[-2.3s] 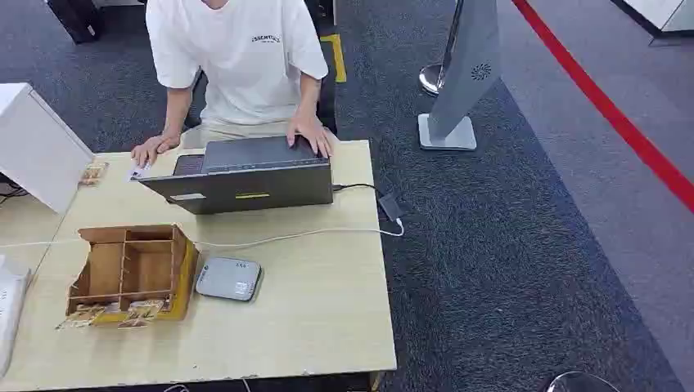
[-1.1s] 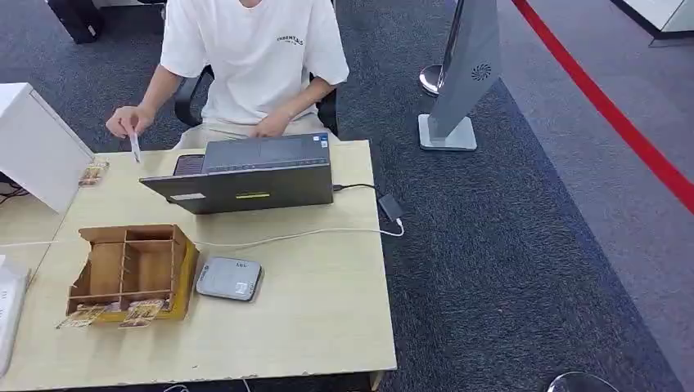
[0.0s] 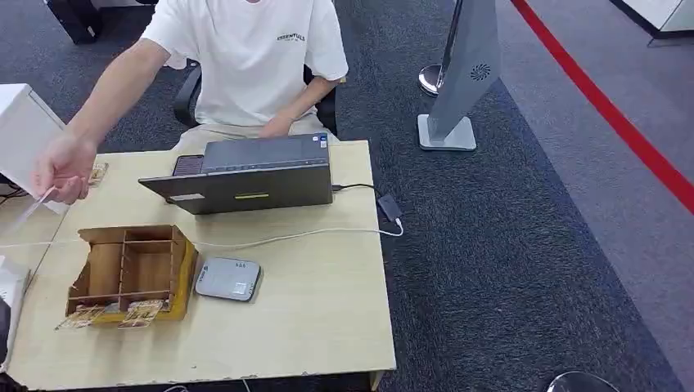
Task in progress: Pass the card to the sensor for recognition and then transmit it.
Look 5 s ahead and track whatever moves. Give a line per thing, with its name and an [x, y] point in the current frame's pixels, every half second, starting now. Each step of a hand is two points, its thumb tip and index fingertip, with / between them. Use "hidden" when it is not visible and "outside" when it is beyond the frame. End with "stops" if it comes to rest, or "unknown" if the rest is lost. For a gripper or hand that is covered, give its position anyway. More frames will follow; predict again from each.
white ID card: [30, 211] [22, 222] [37, 177] [58, 145] [102, 168] [141, 211] [171, 241] [197, 252] [214, 260] [219, 263] [230, 266]
human hand on the left: [42, 192]/[53, 195] [30, 204]/[42, 204] [86, 172]/[100, 177] [137, 149]/[151, 158] [158, 157]/[171, 165] stops
robot hand: outside [22, 230]/[0, 237] [37, 181]/[23, 181] [58, 147]/[52, 140] [103, 173]/[97, 167] [144, 211]/[139, 207] [175, 238]/[169, 234] [198, 250]/[193, 245] [215, 259]/[210, 253] [221, 262]/[217, 257] [231, 271]/[227, 264]

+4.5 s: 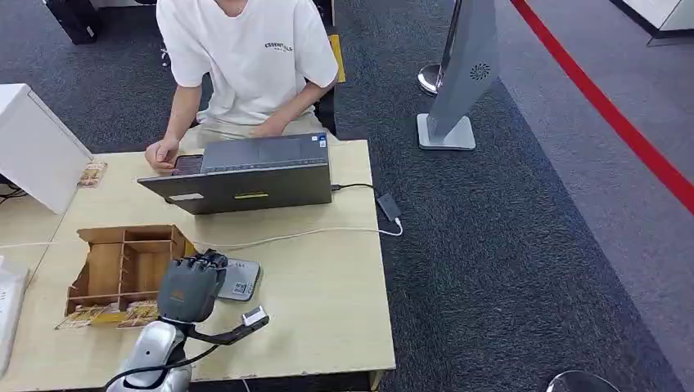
white ID card: [219, 263] [230, 266] [172, 192] [110, 119] [104, 123] [119, 147] [136, 171] [132, 173] stops
human hand on the left: [159, 160]/[173, 167] [159, 159]/[172, 167] [153, 153]/[166, 159] [125, 132]/[139, 150] [102, 126]/[112, 146] [105, 143]/[108, 152] [128, 170]/[116, 181] [147, 162]/[139, 171] [152, 159]/[155, 169] [156, 158]/[167, 168] [156, 157]/[171, 165]
human hand on the right: [257, 129]/[250, 136] [258, 129]/[253, 138] [259, 129]/[254, 138] [259, 129]/[253, 138] [257, 129]/[252, 137] [257, 128]/[251, 136] [240, 85]/[227, 92] [201, 1]/[181, 2] [198, 0]/[176, 1] [200, 0]/[172, 1] [204, 0]/[173, 0]
robot hand: [221, 262]/[217, 257] [231, 271]/[227, 264] [174, 202]/[168, 194] [110, 130]/[104, 120] [102, 129]/[92, 90] [134, 165]/[120, 104] [226, 269]/[222, 230] [210, 336]/[213, 290] [147, 345]/[140, 294] [121, 345]/[109, 291] [128, 343]/[116, 290]

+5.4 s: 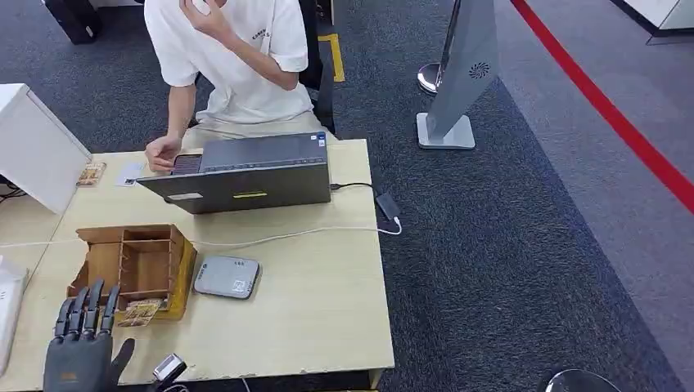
yellow patterned card: [142, 313] [142, 313] [142, 313] [142, 313] [142, 313] [141, 313] [138, 311] [148, 303] [182, 294] [202, 226] [144, 154]
human hand on the left: [155, 157]/[171, 165] [155, 157]/[171, 165] [155, 158]/[172, 165] [155, 158]/[174, 164] [156, 158]/[174, 164] [155, 158]/[173, 164] [155, 157]/[173, 163] [155, 157]/[173, 162] [155, 157]/[173, 162] [155, 155]/[173, 161] [115, 124]/[132, 145]
robot hand: [131, 340]/[116, 287] [122, 333]/[107, 279] [127, 330]/[114, 275] [135, 328]/[123, 273] [137, 327]/[126, 272] [136, 326]/[125, 276] [131, 321]/[124, 299] [140, 313]/[134, 303] [171, 306]/[166, 296] [188, 236]/[185, 226] [132, 161]/[127, 151]

